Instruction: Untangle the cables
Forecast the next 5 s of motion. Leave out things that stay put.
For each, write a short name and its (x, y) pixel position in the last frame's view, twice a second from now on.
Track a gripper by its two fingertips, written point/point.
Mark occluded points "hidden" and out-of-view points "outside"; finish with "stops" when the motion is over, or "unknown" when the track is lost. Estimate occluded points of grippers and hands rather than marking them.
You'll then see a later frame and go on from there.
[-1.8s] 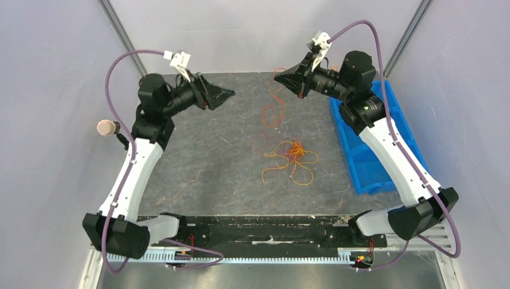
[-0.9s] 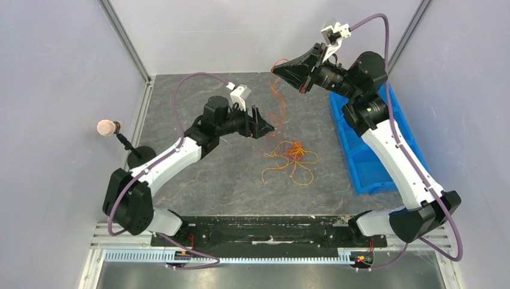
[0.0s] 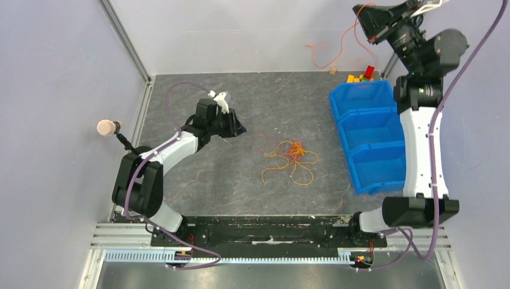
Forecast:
red-orange cable: (344, 42) (317, 94) (349, 76) (351, 74) (358, 80) (367, 88) (365, 95) (358, 102) stops
robot's left gripper: (242, 130)/(246, 130) (258, 116)/(265, 119) (253, 118)/(263, 122) (252, 121)/(262, 125) (249, 123)/(260, 127) (247, 123)/(259, 127) (248, 123)/(259, 128) (247, 124)/(259, 128) (247, 139)/(257, 142) (250, 148)/(259, 150) (252, 148)/(260, 149)
robot's right gripper: (354, 7)/(354, 7) (340, 37)/(341, 37) (349, 31)/(349, 30) (362, 47)/(362, 47) (384, 46)/(384, 46) (392, 51)/(392, 51) (365, 76)/(365, 76) (370, 85)/(388, 80) (303, 133)/(312, 122) (304, 172)/(311, 164) (306, 167)/(306, 167)

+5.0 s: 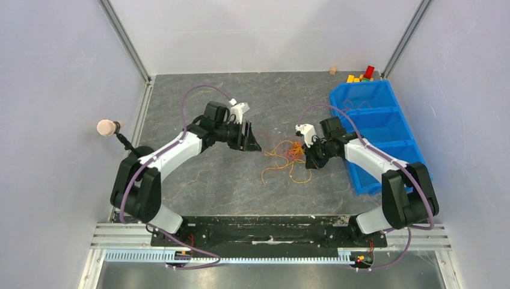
yellow cable: (289, 161) (290, 161) (291, 161) (292, 161) (293, 162) (296, 158) (290, 156) (285, 155) (283, 153) (281, 151) (281, 148)
orange cable: (295, 150) (295, 150) (296, 149) (296, 149) (296, 148) (300, 147) (300, 147) (299, 147) (293, 141) (288, 139) (288, 134)
robot's left gripper: (253, 148)/(261, 149) (279, 140)/(280, 140) (284, 139)/(284, 139) (287, 141)/(289, 143) (289, 144)/(289, 144) (283, 119)/(283, 119) (244, 71)/(244, 71) (217, 58)/(226, 64) (254, 126)/(263, 130) (267, 121)/(275, 126) (269, 123)/(269, 123)
robot's right gripper: (306, 167)/(306, 167) (303, 170)/(308, 163) (301, 150)/(307, 144) (299, 149)/(305, 145) (301, 146)/(303, 146) (306, 147)/(306, 147) (309, 148)/(309, 148) (309, 150)/(309, 150) (303, 142)/(303, 142) stops

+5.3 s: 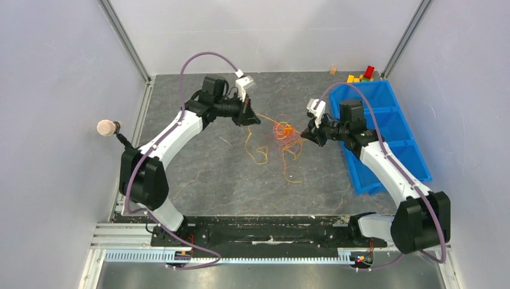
thin pink cable: (284, 143) (278, 141) (278, 151) (279, 156) (280, 156) (280, 156) (276, 151) (267, 130) (243, 97) (220, 80) (226, 98)
yellow cable: (277, 145) (273, 149) (270, 158) (269, 163) (273, 164) (273, 164) (274, 163) (274, 152) (275, 146) (272, 144) (261, 152)
orange cable: (284, 132) (273, 132) (274, 145) (275, 154) (277, 155) (278, 154) (278, 150) (283, 138) (282, 129) (277, 124) (256, 137)
robot's left gripper: (260, 121)/(260, 121) (246, 126)/(246, 126) (246, 134)/(251, 141) (262, 141)/(265, 150) (264, 141)/(266, 151) (267, 146)/(270, 153) (263, 141)/(263, 141) (231, 95)/(231, 95) (191, 43)/(191, 43) (146, 16)/(146, 16) (193, 44)/(193, 44)
robot's right gripper: (301, 135)/(301, 134) (299, 135)/(299, 135) (290, 141)/(290, 141) (287, 144)/(287, 144) (288, 144)/(288, 144) (288, 144)/(288, 144) (298, 149)/(298, 149) (313, 151)/(313, 151) (314, 151)/(315, 150) (314, 147)/(314, 147) (303, 153)/(314, 138)

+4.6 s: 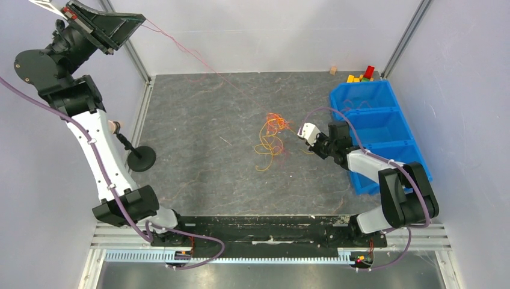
thin pink cable: (214, 77) (230, 106) (236, 128) (239, 128) (238, 129) (238, 128) (237, 128) (237, 129) stops
yellow cable: (271, 144) (258, 156) (249, 163) stops
orange cable: (276, 123) (249, 143) (233, 155) stops
robot's left gripper: (140, 14)/(140, 14) (205, 58)/(205, 58) (209, 74)/(209, 74) (209, 76)/(209, 76) (210, 78)/(210, 78) (208, 82)/(208, 82) (208, 82)/(208, 82) (208, 82)/(208, 82) (209, 88)/(209, 88) stops
robot's right gripper: (313, 147)/(313, 147) (293, 140)/(303, 122) (254, 161)/(262, 145) (262, 158)/(269, 142) (268, 154)/(268, 153) (266, 146)/(268, 142) (265, 159)/(269, 156) (263, 159)/(267, 156) (258, 154)/(263, 153) (258, 155)/(260, 154) (258, 159)/(260, 158)

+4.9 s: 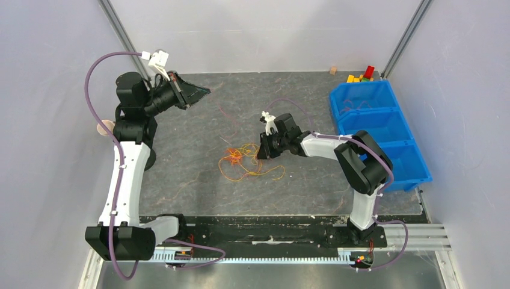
thin pink cable: (237, 133) (237, 134) (270, 138) (272, 116) (291, 88) (346, 62) (384, 74) (388, 96) (379, 108) (372, 121) (366, 134)
yellow cable: (250, 163) (251, 163) (256, 161) (258, 162) (252, 158) (241, 155) stops
orange cable: (235, 156) (235, 156) (241, 153) (241, 155) (234, 154) (221, 152) (216, 152) stops
robot's left gripper: (209, 89)/(209, 89) (208, 93)/(208, 93) (200, 123)/(206, 120) (244, 130)/(252, 140) (242, 151)/(247, 154) (224, 155)/(232, 158) (224, 153)/(234, 158) (226, 135)/(237, 142) stops
robot's right gripper: (258, 157)/(259, 157) (257, 157)/(257, 157) (283, 120)/(283, 120) (283, 99)/(283, 98) (321, 32)/(322, 32) outside outside (410, 24)/(411, 24) (403, 75)/(403, 75) (371, 126)/(371, 126) (367, 129)/(382, 128)

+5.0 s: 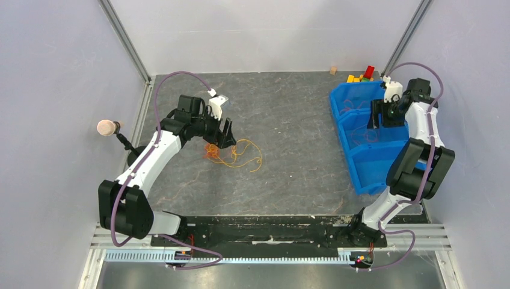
yellow cable: (238, 156) (238, 156) (241, 158) (247, 154) (253, 150) (267, 151) (274, 153) stops
orange cable: (213, 151) (214, 152) (218, 158) (231, 150) (243, 142) (251, 145) (254, 149) (254, 150) (255, 151) (255, 152) (251, 150)
robot's left gripper: (223, 134)/(235, 142) (213, 148)/(226, 157) (223, 157)/(225, 158) (227, 155)/(227, 155) (243, 142)/(243, 142) (251, 143)/(251, 144) (242, 148)/(243, 149) (245, 137)/(248, 139) (250, 143)/(253, 143) (254, 146)/(256, 146) (256, 144)/(256, 144)
robot's right gripper: (368, 127)/(383, 126) (343, 120)/(362, 113) (337, 131)/(356, 120) (335, 144)/(354, 131) (324, 113)/(342, 104) (282, 127)/(295, 117) (270, 139)/(277, 133) (253, 136)/(258, 131) (256, 142)/(259, 139) stops

